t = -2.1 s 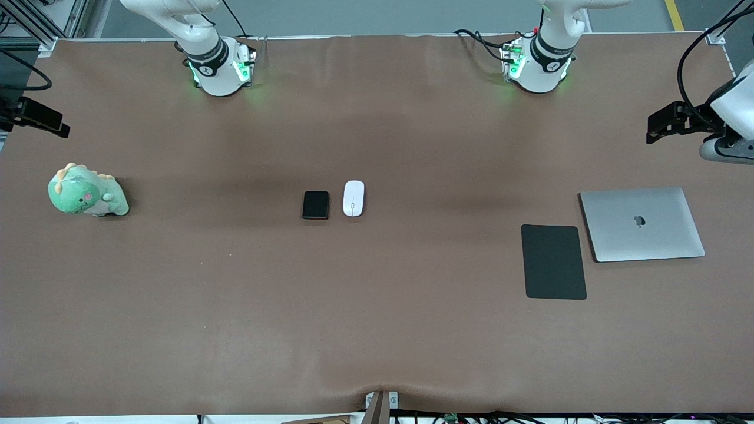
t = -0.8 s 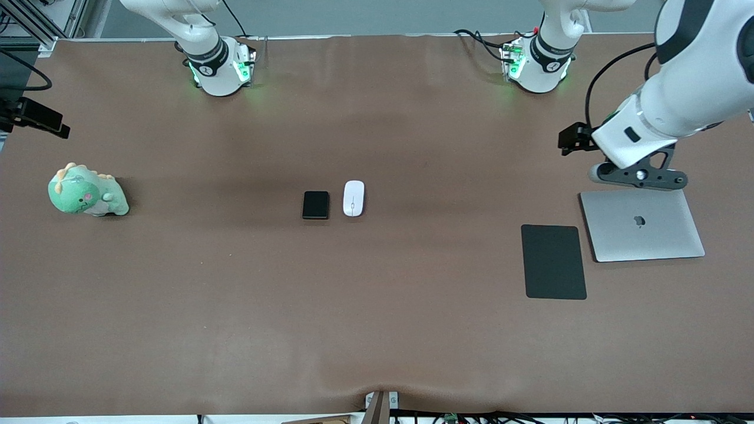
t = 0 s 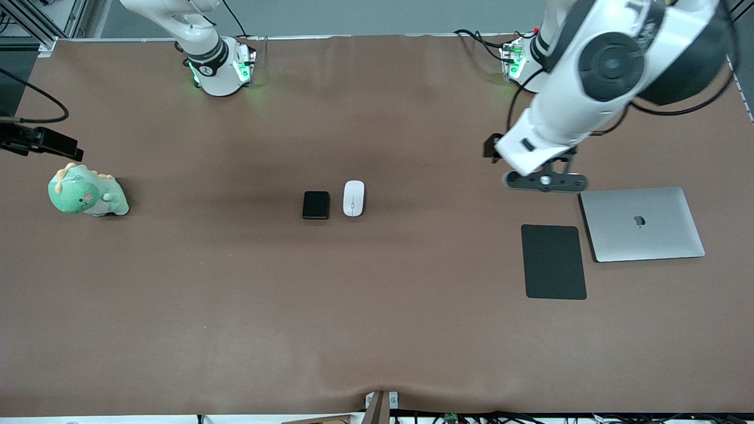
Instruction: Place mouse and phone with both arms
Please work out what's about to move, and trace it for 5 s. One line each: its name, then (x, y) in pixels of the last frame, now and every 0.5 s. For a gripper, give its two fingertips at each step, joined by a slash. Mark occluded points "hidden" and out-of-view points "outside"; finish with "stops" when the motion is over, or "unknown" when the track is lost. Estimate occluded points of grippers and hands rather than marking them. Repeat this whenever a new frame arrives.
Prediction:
robot's left gripper: (494, 159)/(539, 162) (432, 165)/(474, 165) (413, 163)/(454, 163) (400, 168)/(440, 170) (368, 168)/(406, 169) (354, 146)/(389, 147) (345, 168)/(378, 169) (337, 198)/(368, 199) (335, 195)/(365, 197) stops
robot's right gripper: (32, 152)/(81, 157) (52, 170)/(99, 173) (82, 194)/(126, 196) (103, 204)/(143, 206) (116, 204)/(154, 207) (136, 201)/(171, 206) (154, 197)/(188, 206) (162, 195)/(195, 206) (175, 194)/(206, 206) (189, 192)/(221, 205) (211, 190)/(243, 203)

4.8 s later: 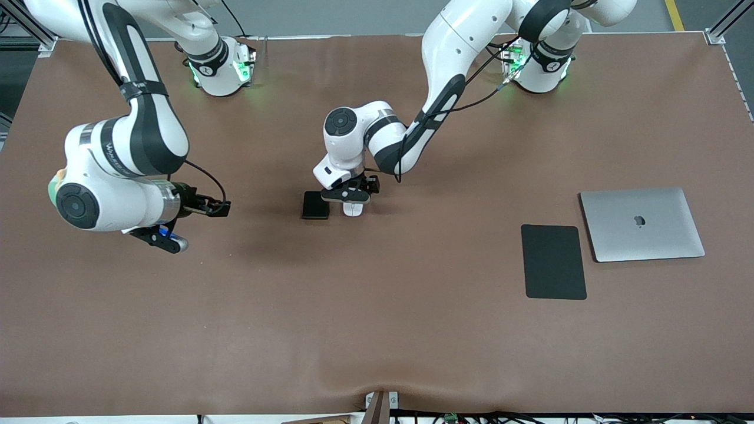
white computer mouse: (353, 198) (353, 199) (354, 203) (367, 218) (412, 243) (509, 243) (561, 246) (563, 255) (555, 258) stops
small black phone: (316, 205) (316, 205) (316, 205) (316, 205) (316, 205) (316, 205) (316, 205) (316, 205) (314, 205) (284, 204) (243, 204)
robot's left gripper: (339, 193)/(367, 196) (341, 193)/(366, 195) (343, 196)/(361, 198) (352, 211)/(373, 211) (396, 237)/(419, 233) (492, 226)/(518, 226) (557, 231)/(583, 234) (548, 248)/(572, 250) (545, 246)/(567, 248) (546, 255)/(567, 257) (542, 260)/(563, 262)
robot's right gripper: (197, 191)/(229, 204) (224, 191)/(256, 203) (233, 195)/(264, 206) (256, 198)/(286, 206) (273, 201)/(302, 207) (288, 205)/(317, 209) (295, 208)/(324, 210) (301, 208)/(330, 209) (303, 207)/(327, 208) (286, 203)/(310, 205) (233, 200)/(257, 202)

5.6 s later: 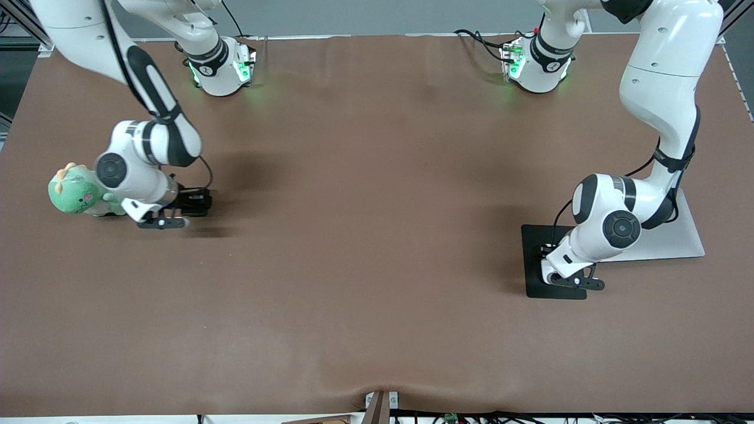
small black phone: (194, 203) (185, 200) (178, 198) stops
robot's left gripper: (539, 258)/(568, 262) (556, 256)/(590, 260) (581, 229)/(621, 232) (604, 191)/(649, 193) (633, 147)/(683, 149) (644, 136)/(695, 140) (648, 143)/(699, 146) (637, 151)/(686, 153) (639, 143)/(689, 148) (641, 136)/(692, 144) (647, 137)/(699, 143)
robot's right gripper: (184, 206)/(208, 205) (173, 203)/(197, 204) (168, 201)/(191, 201) (152, 209)/(182, 208) (149, 241)/(182, 240) (124, 254)/(162, 251) (79, 240)/(123, 236) (39, 189)/(88, 185) (23, 147)/(74, 145) (27, 130)/(78, 128) (24, 132)/(75, 129)

